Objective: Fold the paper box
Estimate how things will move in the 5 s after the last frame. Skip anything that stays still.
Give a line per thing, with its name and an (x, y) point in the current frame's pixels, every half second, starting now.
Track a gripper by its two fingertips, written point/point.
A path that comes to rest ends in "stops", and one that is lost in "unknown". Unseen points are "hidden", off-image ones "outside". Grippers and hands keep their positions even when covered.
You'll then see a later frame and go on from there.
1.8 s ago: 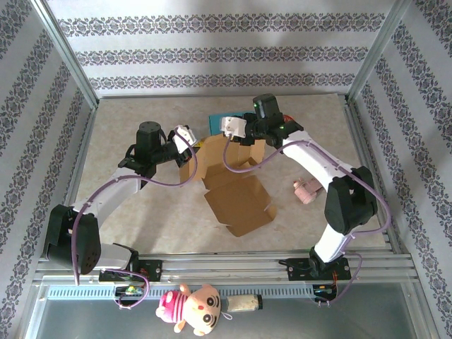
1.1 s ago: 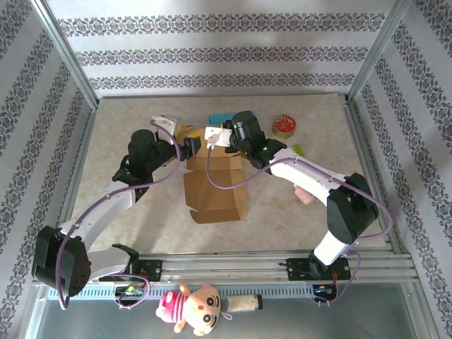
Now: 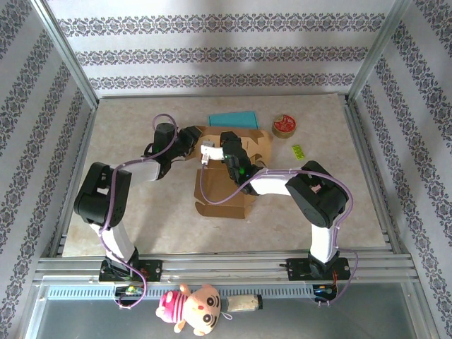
robot's left gripper: (199, 136)/(201, 132) (199, 134)/(202, 130) (192, 129)/(195, 127) (207, 138)/(207, 138) (216, 134)/(216, 134) (215, 134)/(215, 132) (195, 145)/(198, 143) (202, 167)/(204, 165) (212, 160)/(216, 158) (184, 137)/(198, 138) (198, 146)/(201, 148)
robot's right gripper: (225, 135)/(225, 133) (225, 135)/(225, 134) (225, 136)/(226, 135) (226, 136)/(226, 135) (229, 134)/(230, 134) (230, 132)/(230, 132) (234, 131)/(234, 131) (234, 132)/(234, 132) (233, 132)/(233, 132) (233, 134)/(234, 134) (228, 140)/(229, 137)

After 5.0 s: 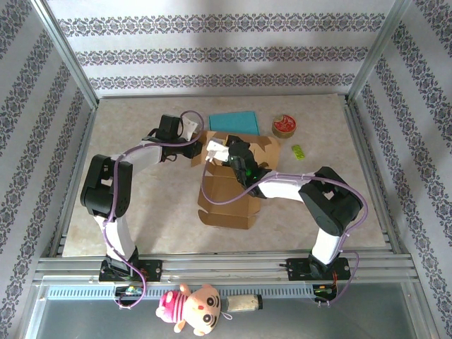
brown cardboard box: (231, 174) (228, 177) (229, 175) (231, 176) (225, 177) (216, 177) (214, 176) stops
robot's left gripper: (198, 146)/(201, 147) (203, 143)/(204, 143) (207, 139)/(207, 139) (209, 141)/(209, 141) (209, 143)/(209, 143) (214, 150)/(215, 151) (212, 152)/(219, 157) (206, 171)/(214, 177) (174, 136)/(186, 143) (197, 146)/(203, 155) (209, 149)/(213, 158)
robot's right gripper: (227, 140)/(229, 137) (220, 156)/(235, 134) (240, 134)/(255, 135) (240, 144)/(252, 147) (238, 144)/(247, 146) (232, 147)/(240, 148) (232, 148)/(240, 147) (226, 154)/(233, 151) stops

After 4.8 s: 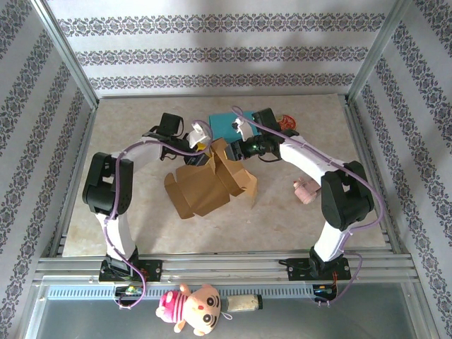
brown cardboard box: (212, 179) (210, 179) (209, 179) (209, 177) (208, 174) (222, 177) (219, 177) (217, 176) (221, 175) stops
robot's left gripper: (206, 149)/(211, 158) (212, 149)/(215, 157) (216, 150)/(218, 158) (217, 149)/(220, 155) (219, 150)/(220, 151) (220, 151)/(222, 153) (225, 147)/(227, 150) (228, 147)/(231, 150) (220, 146)/(221, 146) (194, 156)/(203, 156) (181, 148)/(197, 146)
robot's right gripper: (225, 154)/(233, 151) (224, 156)/(231, 154) (225, 153)/(233, 154) (225, 151)/(233, 152) (227, 149)/(235, 152) (229, 151)/(240, 153) (228, 151)/(238, 152) (227, 149)/(238, 151) (230, 141)/(243, 143) (250, 126)/(267, 134) (238, 137)/(256, 145)

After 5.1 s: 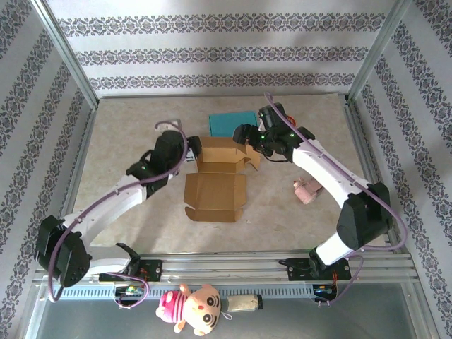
robot's left gripper: (179, 142)/(195, 139) (190, 144)/(203, 137) (194, 144)/(203, 138) (193, 144)/(201, 139) (193, 145)/(201, 139) (192, 144)/(201, 139) (192, 144)/(201, 139) (192, 144)/(201, 139) (192, 144)/(201, 139) (192, 144)/(201, 139) (174, 142)/(192, 137)
robot's right gripper: (237, 137)/(254, 145) (228, 139)/(238, 145) (225, 138)/(234, 144) (238, 166)/(249, 170) (236, 162)/(245, 165) (230, 159)/(237, 160) (221, 164)/(231, 165) (244, 160)/(265, 157) (240, 155)/(252, 155) (246, 159)/(248, 159) (245, 159)/(246, 159)

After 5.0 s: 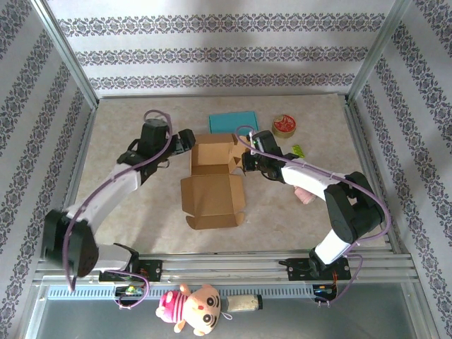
brown cardboard box: (214, 181) (210, 173) (208, 168) (209, 172) (208, 172) (208, 172) (215, 171) stops
robot's left gripper: (173, 142)/(191, 137) (207, 171)/(208, 171) (224, 184)/(224, 184) (228, 184)/(228, 184) (219, 183)/(223, 182) (202, 186)/(205, 186) (213, 186)/(213, 186) stops
robot's right gripper: (245, 159)/(246, 158) (245, 154)/(247, 153) (244, 153)/(246, 153) (236, 157)/(238, 157) (236, 163)/(236, 163) (235, 163)/(236, 163) (231, 164)/(235, 164) (217, 167)/(231, 164) (240, 152)/(253, 146) (245, 145)/(255, 138) (232, 154)/(241, 146)

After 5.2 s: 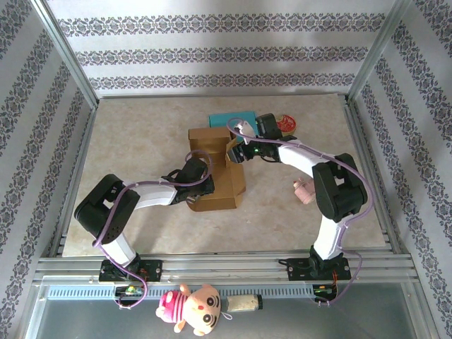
brown cardboard box: (213, 170) (207, 165) (206, 164) (207, 164) (207, 164) (208, 165) (208, 165) (211, 163) (215, 162) (218, 161) (222, 160)
robot's left gripper: (212, 186)/(212, 186) (209, 182)/(214, 182) (156, 135)/(168, 128) (173, 134)/(184, 124) (178, 131)/(184, 126) (179, 131)/(185, 126) (180, 131)/(185, 127) (183, 132)/(188, 128) (183, 132)/(188, 128) (178, 132)/(189, 123) (187, 141)/(195, 131)
robot's right gripper: (228, 154)/(239, 147) (224, 149)/(235, 142) (227, 147)/(238, 140) (223, 143)/(233, 135) (225, 147)/(231, 135) (236, 150)/(238, 132) (231, 142)/(233, 126) (224, 142)/(227, 130) (218, 139)/(223, 129) (218, 132)/(219, 131) (216, 130)/(217, 130)

